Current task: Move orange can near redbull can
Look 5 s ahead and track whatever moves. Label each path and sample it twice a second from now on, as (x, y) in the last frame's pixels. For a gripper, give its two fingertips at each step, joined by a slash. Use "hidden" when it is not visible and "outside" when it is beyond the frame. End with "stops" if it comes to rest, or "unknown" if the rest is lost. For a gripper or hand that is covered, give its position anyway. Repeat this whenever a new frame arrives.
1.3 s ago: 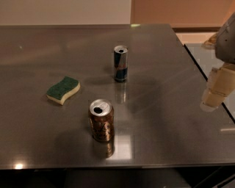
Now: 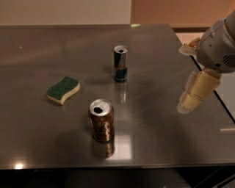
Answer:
orange can: (102, 120) (102, 120) (102, 120) (102, 120) (102, 120) (102, 120) (106, 116) (116, 107) (127, 94) (136, 83) (141, 75)
robot gripper: (180, 50)/(181, 111) (156, 59)/(155, 117) (134, 69)/(132, 126) (119, 77)/(117, 132) (105, 85)/(104, 135) (94, 95)/(93, 132) (96, 95)/(95, 120) (107, 86)/(105, 106) (120, 75)/(118, 91) (131, 66)/(128, 78) (137, 59)/(133, 69)

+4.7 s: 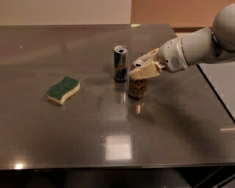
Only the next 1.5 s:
orange can: (138, 80) (142, 74) (143, 72) (143, 71)
robot gripper: (133, 63)/(130, 74) (138, 58)/(134, 68) (139, 56)/(135, 66) (140, 56)/(135, 65)

